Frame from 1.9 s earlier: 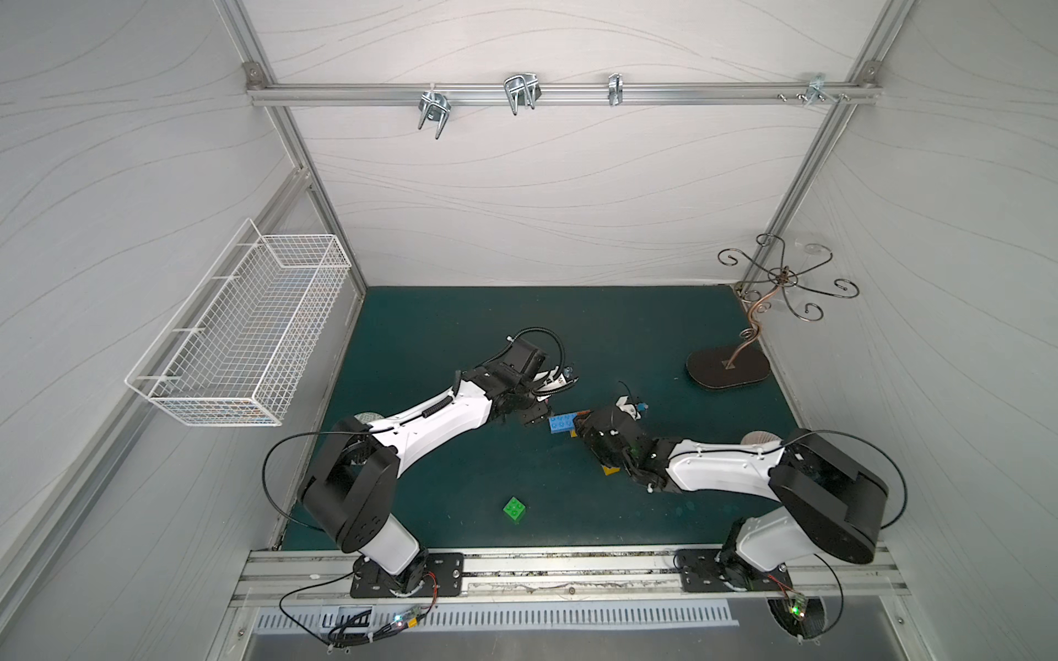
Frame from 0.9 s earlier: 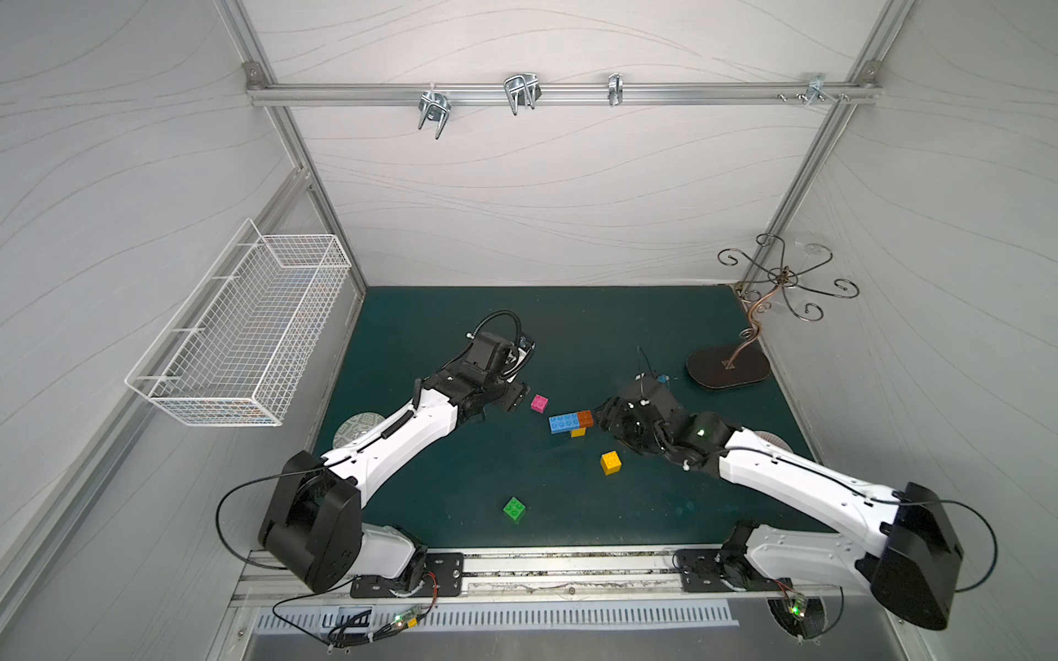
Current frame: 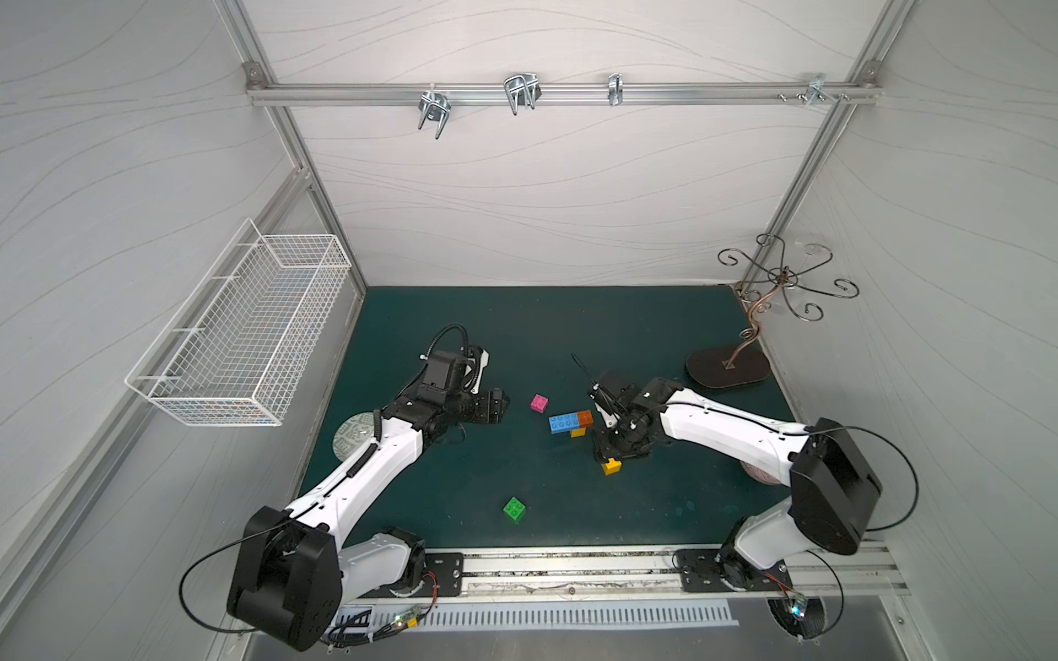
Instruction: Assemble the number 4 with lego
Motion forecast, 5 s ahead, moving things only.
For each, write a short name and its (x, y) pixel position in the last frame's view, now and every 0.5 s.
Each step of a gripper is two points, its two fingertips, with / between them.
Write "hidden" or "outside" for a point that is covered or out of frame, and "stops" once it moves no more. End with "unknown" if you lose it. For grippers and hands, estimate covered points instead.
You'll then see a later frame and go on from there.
small yellow lego brick: (610, 463) (610, 463) (610, 463) (601, 442) (583, 418) stops
right gripper: (600, 459)/(625, 453) (600, 464)/(623, 459) (600, 464)/(620, 461) (591, 444)/(611, 439) (573, 418)/(593, 413) stops

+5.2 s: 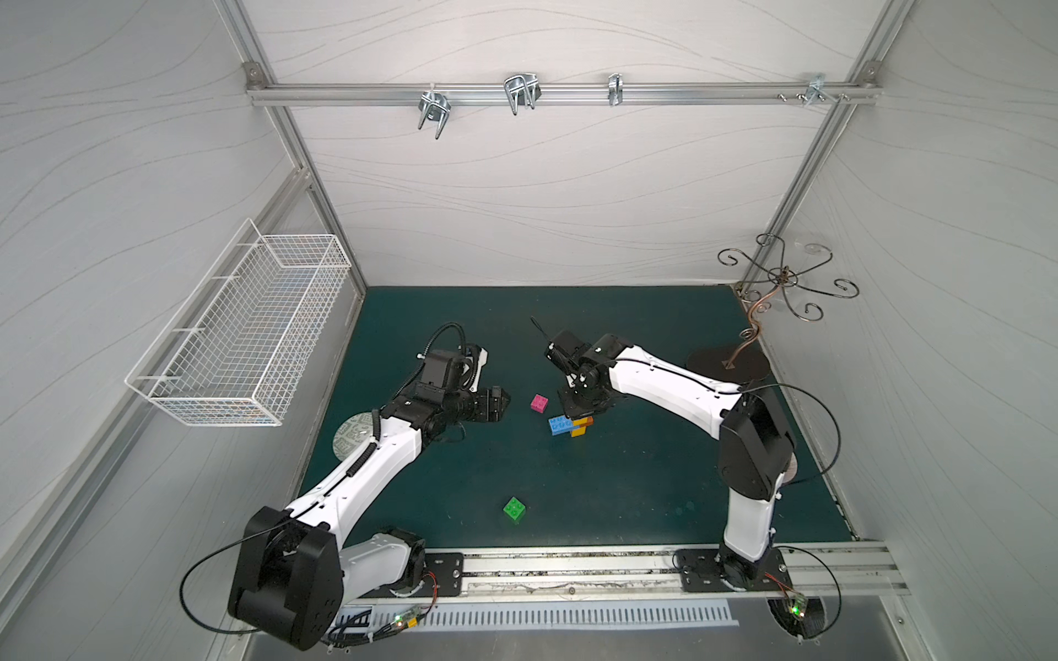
left gripper: (506, 392)/(503, 416) (506, 392)/(503, 416) (506, 392)/(503, 416) (506, 392)/(503, 416) (506, 392)/(503, 416) (506, 392)/(503, 416) (505, 392)/(502, 416) (498, 392)/(497, 416) (481, 393)/(481, 418) stops
right gripper: (569, 418)/(589, 413) (569, 420)/(589, 415) (569, 418)/(589, 415) (570, 418)/(590, 415) (571, 418)/(591, 414) (573, 417)/(593, 412) (570, 414)/(593, 410) (556, 405)/(587, 400) (530, 393)/(554, 385) (528, 408)/(550, 395) (530, 408)/(549, 396)

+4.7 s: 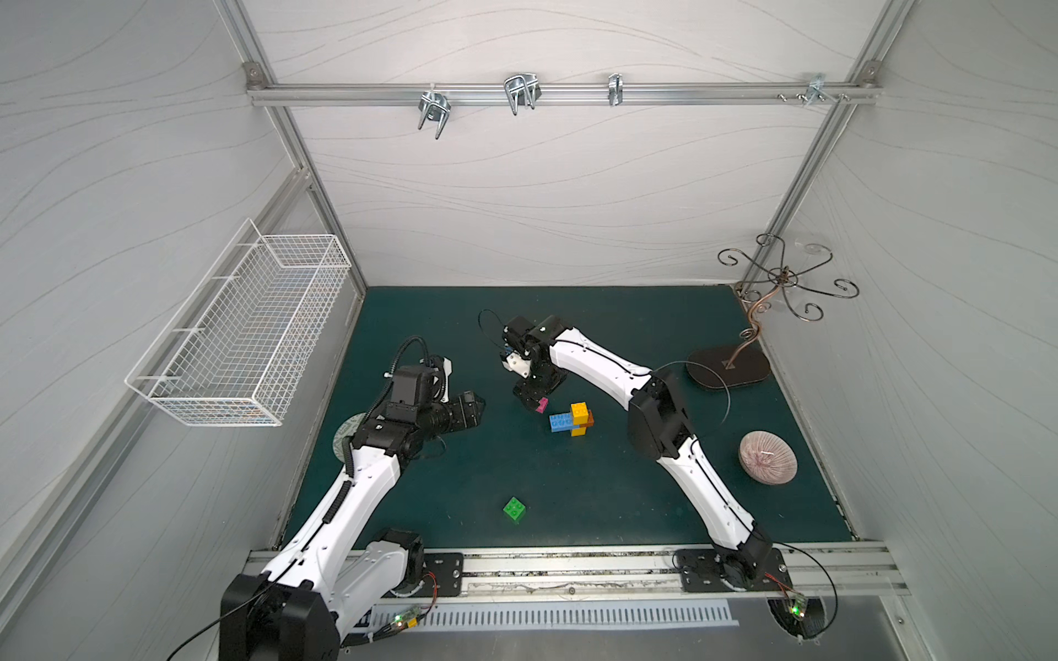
small pink lego brick: (539, 403) hidden hidden hidden hidden (582, 388) (582, 397) (580, 401) stops
right gripper: (529, 408)/(549, 395) (530, 408)/(549, 396) (532, 408)/(549, 397) (532, 407)/(548, 397) (537, 392)/(554, 383) (561, 385)/(579, 379) (572, 399)/(592, 394) (570, 403)/(590, 399) stops

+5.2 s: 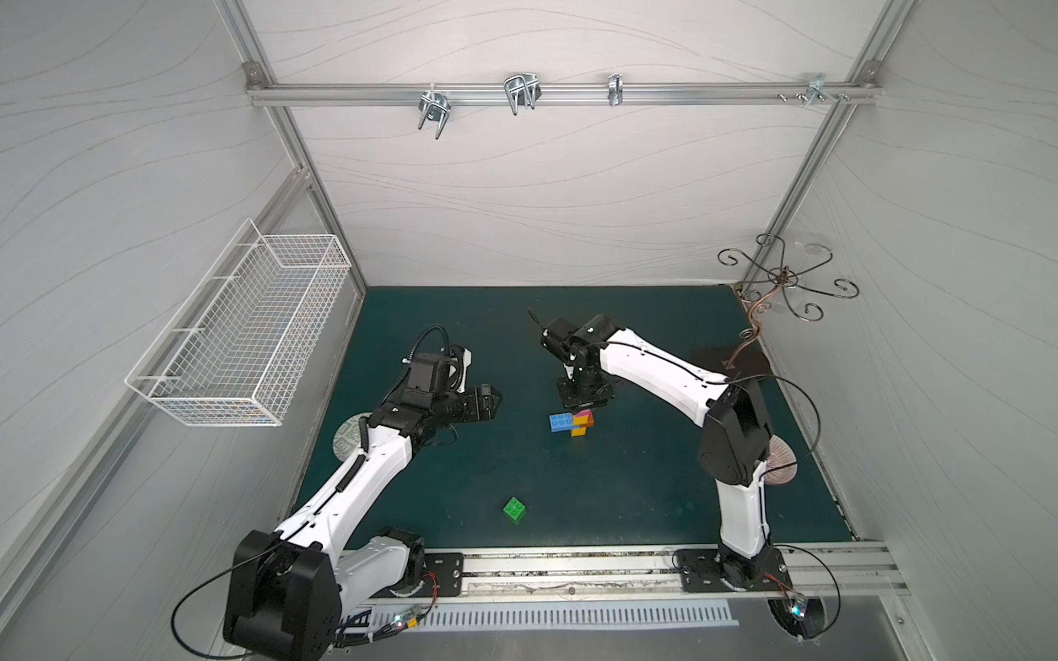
right gripper: (572, 410)/(592, 405) (572, 410)/(592, 405) (572, 411)/(592, 405) (572, 411)/(592, 405) (572, 411)/(590, 405) (572, 414)/(591, 407) (572, 423)/(592, 415) (569, 417)/(593, 409) (564, 410)/(597, 403) (581, 398)/(604, 393) (612, 395)/(615, 370)

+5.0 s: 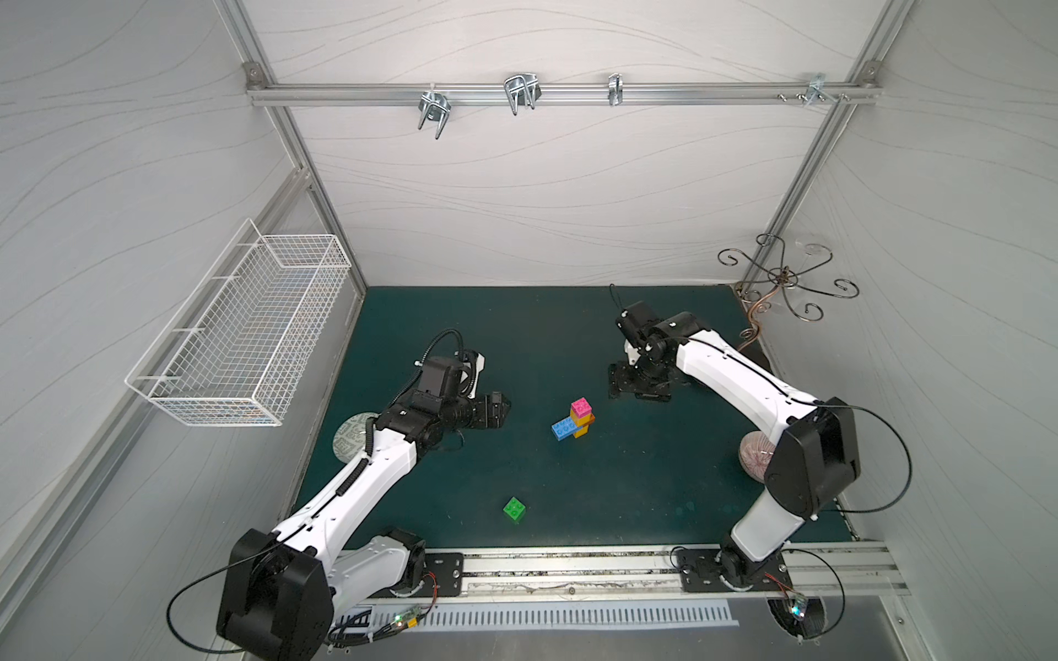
left gripper: (506, 398)/(503, 423) (506, 400)/(503, 425) (506, 400)/(503, 425) (506, 400)/(503, 425) (506, 401)/(503, 426) (509, 408)/(505, 433) (526, 454)/(514, 481) (524, 476)/(511, 506) (522, 502)/(511, 532) (526, 507)/(517, 534) (524, 506)/(521, 533)
right gripper: (612, 395)/(615, 370) (593, 390)/(600, 367) (582, 390)/(589, 369) (585, 400)/(588, 381) (590, 404)/(592, 386) (598, 402)/(603, 382) (610, 403)/(617, 378) (608, 416)/(615, 392) (597, 410)/(605, 385) (602, 413)/(610, 388) (607, 415)/(615, 390)

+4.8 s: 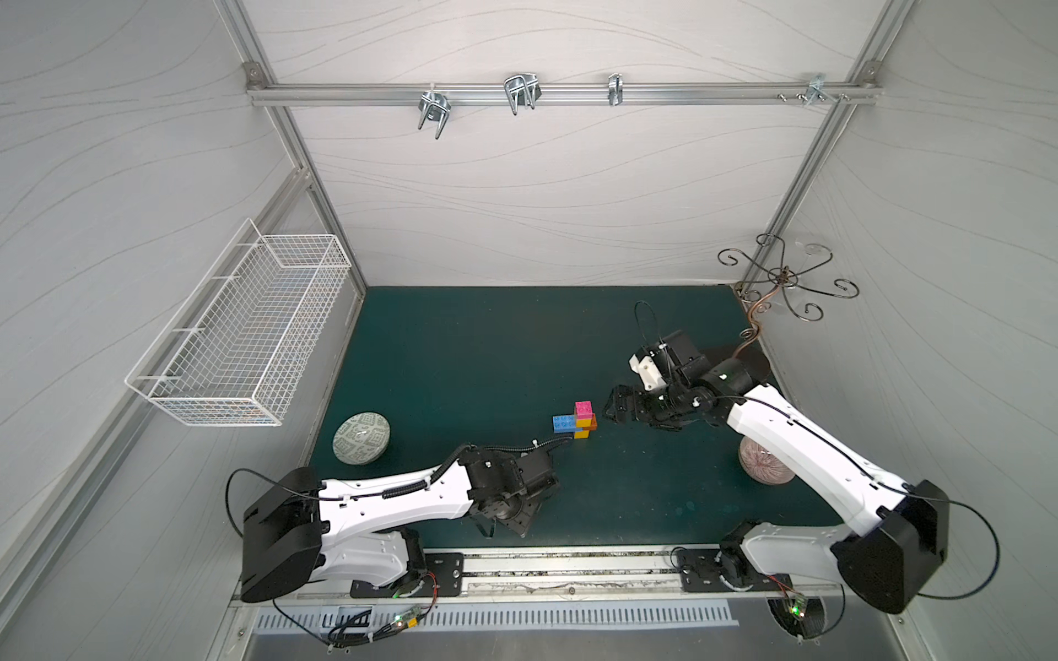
left gripper: (526, 507)/(521, 534) (522, 504)/(522, 532) (514, 503)/(522, 525) (511, 502)/(522, 521) (505, 492)/(518, 505) (516, 444)/(532, 448) (532, 426)/(550, 425) (542, 416)/(561, 412) stops
right gripper: (605, 415)/(613, 390) (610, 415)/(618, 390) (610, 415)/(618, 390) (610, 415)/(618, 390) (607, 415)/(615, 390) (595, 408)/(605, 385) (588, 404)/(597, 383) stops

